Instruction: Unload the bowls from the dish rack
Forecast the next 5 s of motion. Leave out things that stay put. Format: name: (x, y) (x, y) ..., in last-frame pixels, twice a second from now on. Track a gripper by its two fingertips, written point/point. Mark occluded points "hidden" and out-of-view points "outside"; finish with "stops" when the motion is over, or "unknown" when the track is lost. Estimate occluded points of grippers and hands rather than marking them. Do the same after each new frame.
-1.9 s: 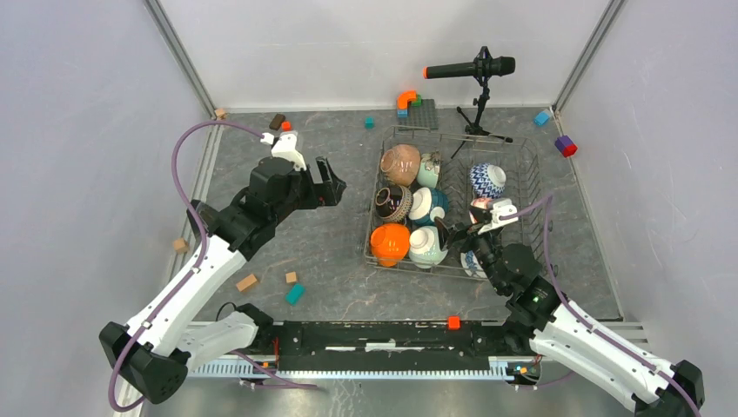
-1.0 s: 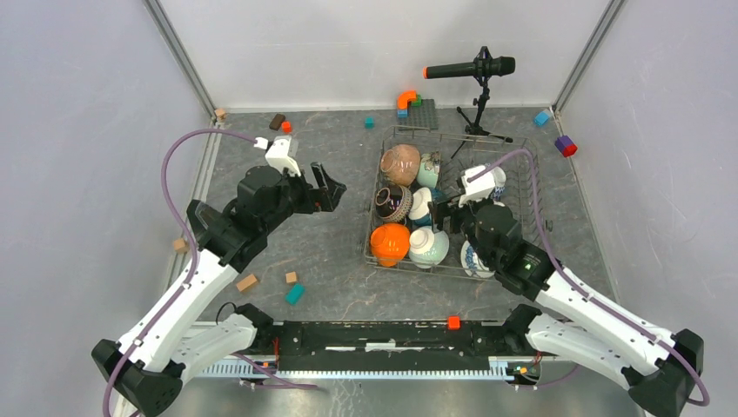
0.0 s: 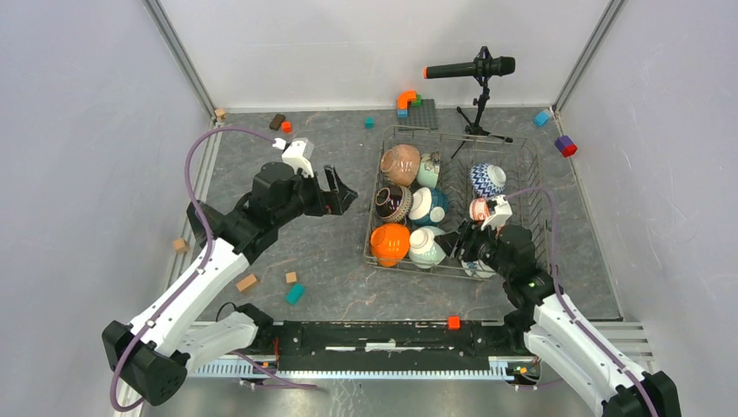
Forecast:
robot's right gripper: (435, 237)/(451, 236) (434, 244)/(449, 243) (432, 247)/(444, 247) (432, 246)/(440, 245) (429, 247)/(435, 246) (427, 244)/(431, 244) (425, 245)/(429, 244) stops

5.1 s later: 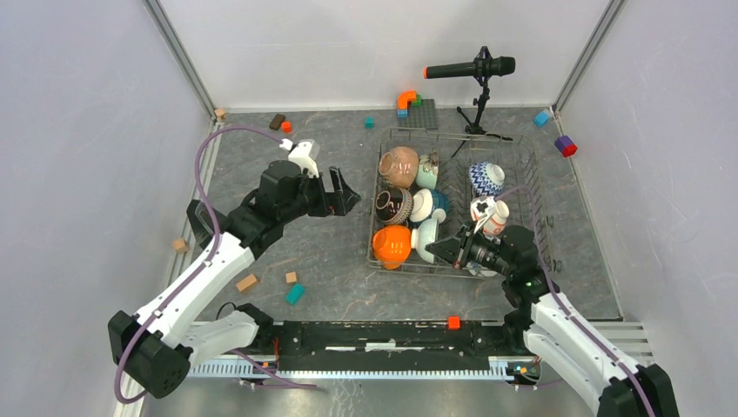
small pale green bowl: (426, 240) (429, 217) (390, 200) (394, 206) (398, 218) (397, 235) (393, 241) (389, 244) (384, 244) (379, 244) (359, 207)
robot's left gripper: (331, 197)/(359, 197) (325, 189)/(348, 182) (328, 187)/(352, 183) (315, 182)/(344, 183) (332, 176)/(360, 181) (340, 185)/(370, 203) (354, 204)/(380, 228) (358, 214)/(378, 232) (366, 221)/(373, 228) (367, 226)/(367, 226) (348, 211)/(348, 211)
robot's right gripper: (428, 245)/(428, 245) (430, 230)/(430, 230) (393, 211)/(393, 211) (396, 219)/(396, 219) (393, 238)/(393, 238) (391, 258)/(391, 258) (386, 259)/(386, 259) (386, 264)/(386, 264) (382, 263)/(382, 263) (375, 274)/(380, 253) (375, 282)/(395, 245)

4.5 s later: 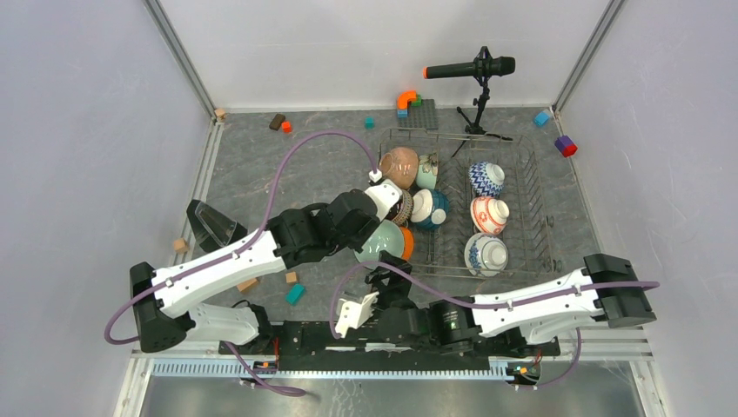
small pale green bowl: (379, 244) (359, 207) (338, 170) (332, 143) (338, 140) stops
robot's left gripper: (367, 226)/(367, 226) (343, 206)/(343, 206) (312, 169)/(312, 169) (319, 151)/(319, 151) (326, 153)/(326, 153) (327, 152)/(327, 152) (324, 156)/(328, 153) (309, 152)/(331, 134) (306, 172)/(336, 162) (311, 195)/(343, 195) (317, 199)/(349, 200)
robot's right gripper: (374, 277)/(381, 251) (379, 279)/(401, 242) (392, 234)/(422, 212) (399, 255)/(425, 232) (411, 258)/(438, 239) (410, 263)/(437, 244) (411, 262)/(438, 243) (415, 257)/(444, 239) (422, 220)/(458, 209) (456, 191)/(489, 192) (440, 196)/(468, 195)

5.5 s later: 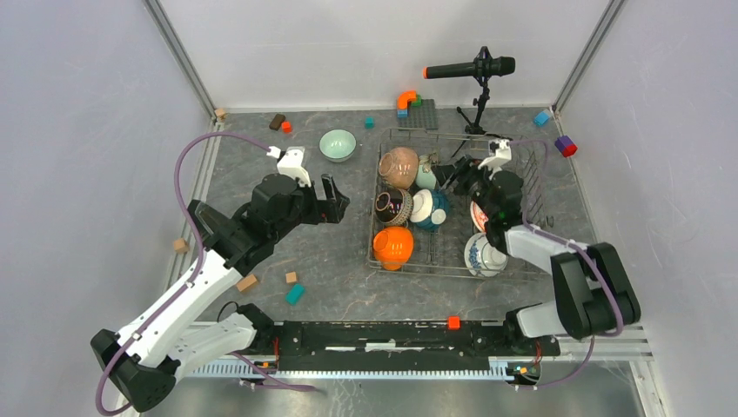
robot's right gripper: (434, 165)/(451, 167) (433, 158)/(445, 159) (431, 161)/(441, 162) (428, 166)/(436, 167) (426, 167)/(430, 169) (428, 167)/(430, 167) (431, 166)/(431, 167) (434, 166)/(434, 167) (435, 166)/(436, 166) (440, 160)/(441, 161) (441, 160)/(441, 160)

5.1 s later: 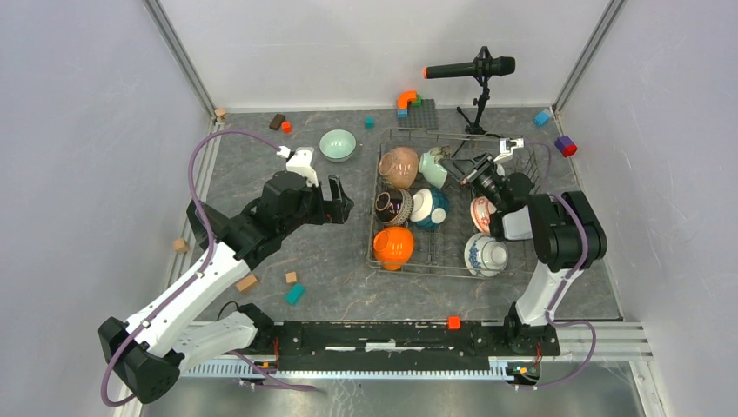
large pale green bowl: (435, 168) (437, 166) (437, 164) (425, 162) (408, 185) (416, 219) (400, 244) (395, 252) (388, 257) stops
robot's left gripper: (320, 200)/(351, 202) (320, 200)/(351, 202) (317, 199)/(348, 200) (308, 195)/(340, 196) (277, 187)/(308, 180) (315, 174)/(346, 177) (343, 199)/(374, 216) (348, 214)/(376, 236) (353, 220)/(379, 243) (356, 228)/(373, 243) (366, 238)/(369, 241)
robot's right gripper: (442, 159)/(442, 159) (445, 156)/(445, 157) (448, 155)/(448, 155) (426, 158)/(427, 158) (397, 208)/(399, 206) (401, 240)/(402, 238) (391, 266)/(392, 264) (390, 273)/(390, 271) (382, 277)/(382, 276) stops

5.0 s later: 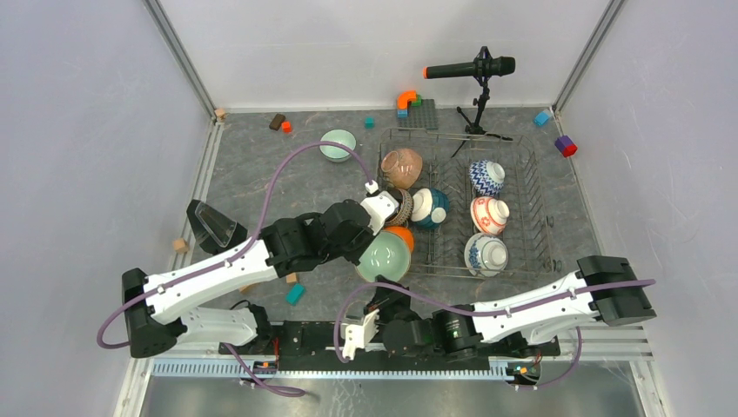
large pale green bowl: (383, 257) (378, 254) (356, 227) (345, 214) (343, 212) (344, 216) (344, 218) (346, 221) stops
robot's left gripper: (367, 239)/(368, 241) (364, 240)/(364, 240) (334, 215)/(334, 215) (319, 211)/(319, 211) (325, 216)/(325, 216) (324, 220)/(324, 220) (315, 221)/(328, 216) (323, 226)/(334, 223) (330, 231)/(333, 231) (325, 230)/(333, 228) (325, 224)/(325, 224)
robot's right gripper: (377, 278)/(377, 276) (370, 293)/(374, 262) (354, 267)/(379, 231) (371, 203)/(393, 192) (363, 212)/(376, 205) (360, 210)/(364, 209) (368, 215)/(368, 215) (371, 213)/(371, 213) (368, 213)/(368, 213) (368, 213)/(368, 213) (359, 214)/(378, 206)

